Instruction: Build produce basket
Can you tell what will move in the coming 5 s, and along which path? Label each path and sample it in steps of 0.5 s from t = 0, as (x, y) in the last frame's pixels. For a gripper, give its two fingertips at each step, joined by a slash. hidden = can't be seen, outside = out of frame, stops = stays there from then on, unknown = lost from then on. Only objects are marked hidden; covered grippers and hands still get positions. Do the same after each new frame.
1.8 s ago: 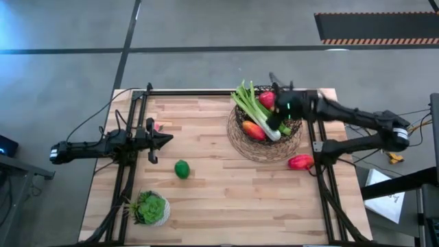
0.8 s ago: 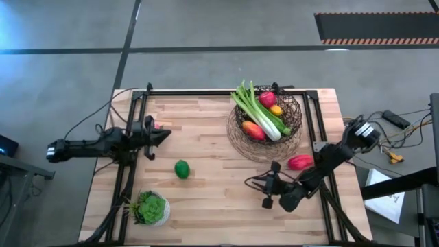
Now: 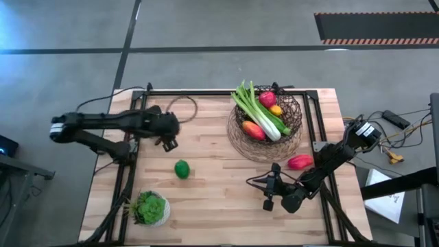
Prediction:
pink peach: hidden hidden (154, 130) (154, 130) (154, 131) (177, 133) (223, 132) (250, 117) (249, 111) (247, 112) (246, 114)
robot's left gripper: (169, 123)/(174, 131) (156, 124)/(160, 140) (155, 120)/(156, 136) (159, 123)/(159, 138) (156, 126)/(155, 140) (163, 124)/(163, 137) (229, 126)/(232, 140) (250, 109)/(258, 120) (245, 103)/(254, 112) (246, 104)/(255, 115) (243, 98)/(250, 111)
robot's right gripper: (252, 183)/(252, 180) (253, 185)/(253, 182) (253, 185)/(253, 183) (253, 187)/(254, 184) (254, 187)/(254, 185) (265, 201)/(265, 198) (287, 209)/(286, 207) stops

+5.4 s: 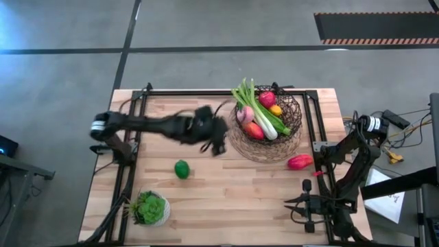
green lime: (182, 169) (182, 169) (185, 172) (189, 177) (193, 183) hidden (237, 178) (260, 154) (275, 135) (274, 130) (265, 137)
robot's left gripper: (220, 119)/(225, 132) (180, 145)/(187, 153) (181, 163)/(186, 171) (193, 170)/(199, 178) (197, 177)/(200, 189) (192, 175)/(194, 186) (220, 176)/(219, 188) (272, 145)/(272, 158) (278, 122)/(281, 133) (276, 117)/(280, 131) (268, 113)/(273, 132)
robot's right gripper: (285, 205)/(285, 203) (278, 200)/(279, 197) (277, 198)/(277, 195) (277, 198)/(277, 195) (277, 198)/(277, 195) (277, 198)/(277, 195) (287, 221)/(287, 219) (287, 218)/(287, 218) (287, 215)/(287, 215) (286, 214)/(286, 214) (286, 211)/(286, 211)

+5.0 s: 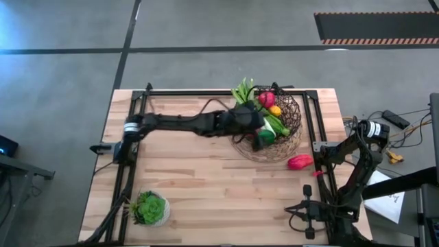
red bell pepper: (300, 162) (300, 162) (300, 162) (302, 160) (301, 161) (298, 153) (293, 137) (288, 121) (286, 115) stops
robot's left gripper: (268, 113)/(273, 132) (243, 161)/(247, 182) (233, 174)/(236, 193) (233, 174)/(235, 193) (233, 175)/(235, 194) (232, 175)/(235, 194) (232, 175)/(235, 194) (232, 175)/(235, 194) (230, 172)/(234, 190) (222, 168)/(229, 187) (208, 152)/(212, 167)
robot's right gripper: (286, 211)/(286, 211) (283, 179)/(283, 179) (288, 172)/(291, 164) (294, 167)/(294, 154) (297, 163)/(297, 155) (276, 179)/(276, 169) (265, 128)/(270, 119) (277, 110)/(285, 103) (276, 111)/(286, 102) (266, 158)/(268, 149) (274, 203)/(271, 196)

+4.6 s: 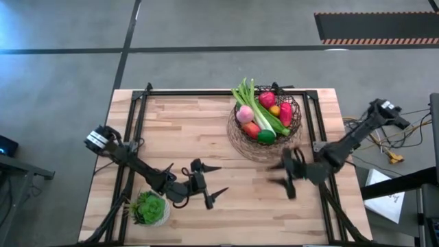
robot's left gripper: (221, 168)/(228, 187) (201, 144)/(205, 158) (175, 129)/(177, 140) (174, 142)/(174, 143) stops
robot's right gripper: (266, 172)/(266, 163) (272, 202)/(270, 196) (269, 197)/(268, 192) (269, 193)/(269, 191) (269, 173)/(269, 173) (272, 150)/(272, 150) (275, 154)/(275, 154) (275, 161)/(275, 161) (274, 163)/(274, 163) (274, 161)/(274, 161) (275, 143)/(275, 143)

